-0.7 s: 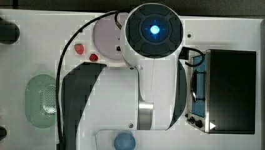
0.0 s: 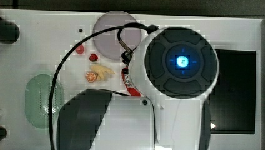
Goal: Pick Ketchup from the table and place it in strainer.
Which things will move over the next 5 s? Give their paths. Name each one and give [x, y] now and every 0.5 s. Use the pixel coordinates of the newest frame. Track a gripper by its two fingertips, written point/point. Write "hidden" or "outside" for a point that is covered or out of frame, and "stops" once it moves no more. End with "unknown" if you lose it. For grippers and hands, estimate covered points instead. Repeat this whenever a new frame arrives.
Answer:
red ketchup bottle: [131, 86] [131, 86] [131, 86] [131, 86] hidden hidden hidden hidden hidden [38, 100] [43, 101]
gripper: [153, 85]/[131, 63] [153, 74]/[129, 69] [146, 76]/[125, 79] [143, 76]/[126, 81] [142, 81]/[125, 86] [137, 85]/[125, 89] [138, 88]/[126, 92] [137, 81]/[122, 85] [94, 86]/[77, 89] [50, 99]/[34, 100] [44, 102]/[27, 100]

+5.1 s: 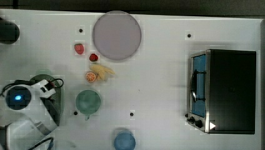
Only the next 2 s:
gripper: [49, 103]/[30, 101] [56, 99]/[37, 94] [68, 83]/[45, 70] [114, 98]/[93, 74] [153, 98]/[137, 72]

